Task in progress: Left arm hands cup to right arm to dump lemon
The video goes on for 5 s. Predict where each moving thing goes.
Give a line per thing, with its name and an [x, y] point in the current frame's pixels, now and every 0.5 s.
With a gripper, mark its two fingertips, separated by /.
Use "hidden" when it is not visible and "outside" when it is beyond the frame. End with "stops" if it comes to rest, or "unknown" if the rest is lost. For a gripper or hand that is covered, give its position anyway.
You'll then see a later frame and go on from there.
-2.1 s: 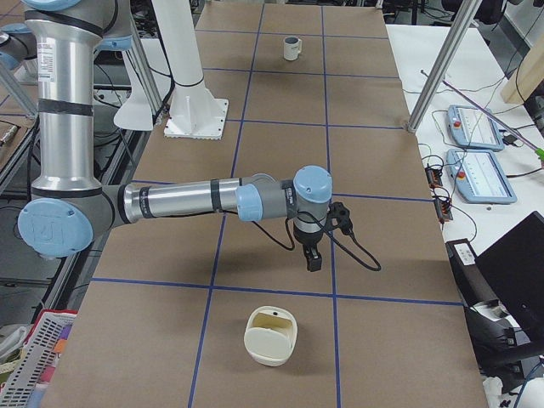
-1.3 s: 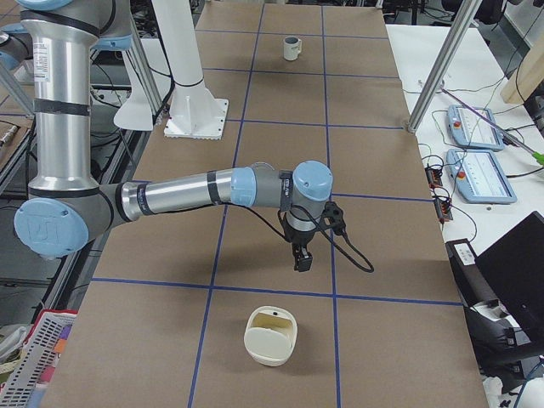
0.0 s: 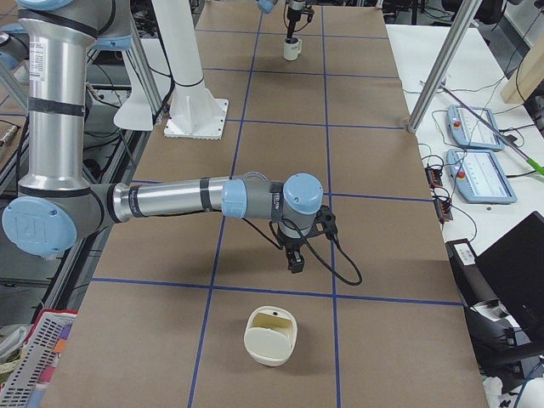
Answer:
white mug: [292, 48] [293, 47] [294, 46] [293, 54] [293, 64] [299, 82] [304, 94] [309, 96] [310, 95] [309, 95] [306, 97]
robot's left gripper: [291, 36]/[289, 44] [291, 43]/[290, 46] [292, 42]/[292, 42] [298, 41]/[298, 42] [290, 61]/[290, 61] [293, 79]/[294, 79] [299, 87]/[299, 88] [304, 89]/[305, 90] [306, 87]/[306, 88] [302, 89]/[303, 90] [298, 92]/[299, 92]
robot's right gripper: [283, 239]/[291, 268] [283, 241]/[292, 269] [283, 237]/[292, 265] [287, 212]/[296, 240] [303, 186]/[314, 211] [308, 158]/[320, 179] [307, 134]/[319, 153] [295, 107]/[305, 122] [286, 103]/[296, 117] [290, 99]/[299, 113] [294, 95]/[303, 108]

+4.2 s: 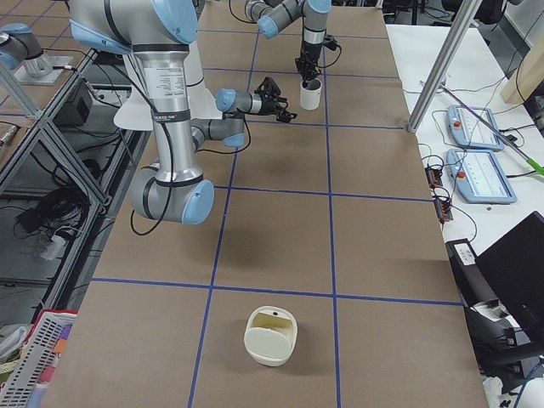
white mug: [310, 94] [307, 96] [304, 98] [302, 99] [301, 99] [300, 99] [299, 99] [299, 111] [294, 140] [281, 189] [270, 231]
robot's left gripper: [304, 88]/[304, 89] [300, 90]/[301, 91] [297, 92]/[297, 93] [296, 92]/[296, 93] [294, 92]/[294, 92] [293, 91]/[293, 92] [290, 87]/[294, 91] [294, 61]/[307, 68] [296, 54]/[310, 60] stops
robot's right gripper: [288, 101]/[297, 115] [292, 97]/[302, 111] [294, 93]/[304, 107] [296, 93]/[305, 107] [296, 94]/[305, 108] [297, 95]/[306, 108] [297, 98]/[305, 110] [298, 103]/[305, 115] [297, 131]/[303, 146] [285, 173]/[290, 193] [271, 222]/[276, 246]

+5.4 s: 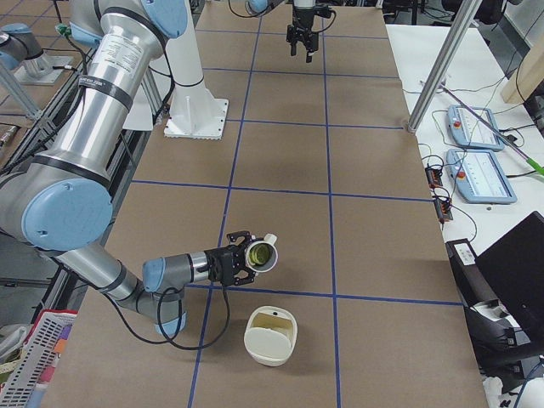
white mug: [262, 254] [275, 263] [288, 272] [298, 279] [296, 282] [291, 287] [287, 293] [285, 294] [284, 293] [302, 268] [326, 235]
robot's right gripper: [265, 239]/[267, 265] [261, 257]/[259, 282] [277, 262]/[272, 284] [308, 264]/[297, 281] [308, 273]/[294, 281] [302, 282]/[288, 281] [300, 291]/[286, 281] [298, 297]/[286, 282] [296, 298]/[284, 280] [315, 267]/[301, 256] [324, 227]/[309, 233]

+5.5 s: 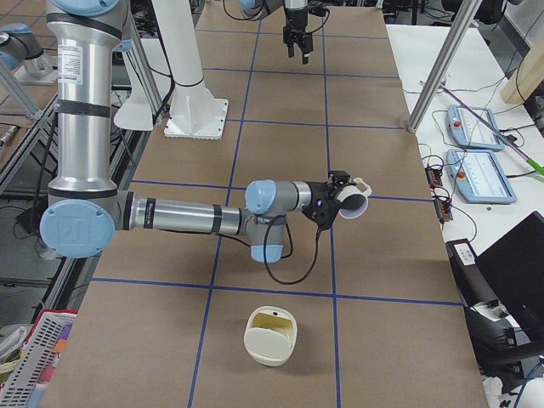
white mug: [352, 200] [335, 158] [319, 117] [312, 100] [308, 92] [304, 83] [303, 82] [303, 81] [303, 80] [305, 77] [308, 74]
robot's left gripper: [293, 59]/[306, 65] [298, 63]/[310, 69] [304, 57]/[314, 64] [304, 57]/[311, 64] [298, 61]/[304, 68] [296, 64]/[302, 70] [296, 66]/[301, 71] stops
robot's right gripper: [354, 185]/[343, 206] [350, 140]/[345, 162] [323, 112]/[320, 128] [310, 103]/[307, 114] [308, 89]/[306, 100] [309, 83]/[306, 96] [308, 81]/[306, 95] [308, 81]/[305, 95] [307, 81]/[305, 94] [304, 83]/[302, 96] [300, 88]/[297, 102]

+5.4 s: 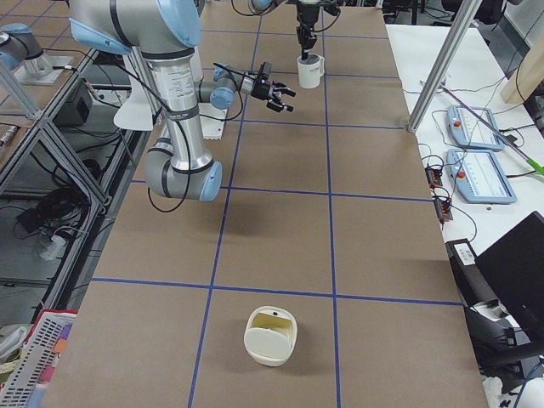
white mug: [309, 71] [308, 58] [308, 49] [309, 42] [310, 34] [307, 39] [306, 43] stops
robot's left gripper: [305, 59]/[305, 59] [303, 47]/[303, 47] [308, 35]/[309, 35] [309, 20]/[309, 21] [309, 20]/[309, 21] [308, 29]/[308, 29] [305, 34]/[304, 35] [309, 16]/[307, 22] outside/[307, 5] outside outside
robot's right gripper: [295, 98]/[293, 112] [297, 113]/[296, 125] [301, 127]/[302, 139] [298, 142]/[301, 156] [289, 161]/[293, 180] [283, 170]/[288, 190] [282, 172]/[286, 192] [280, 180]/[283, 201] [275, 208]/[278, 232] [267, 229]/[270, 256] [266, 230]/[269, 257]

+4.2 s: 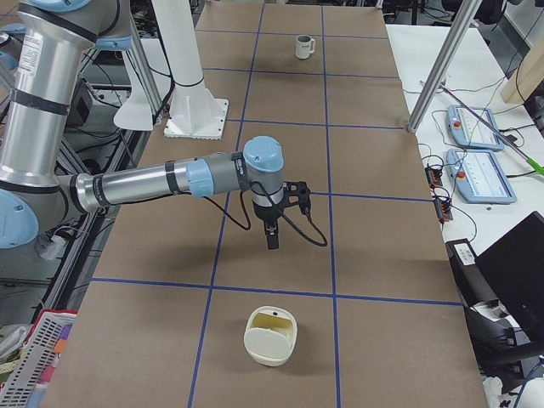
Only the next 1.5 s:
robot's right gripper: [270, 223]/[273, 249] [266, 229]/[269, 256] [266, 231]/[268, 258] [266, 238]/[267, 265]

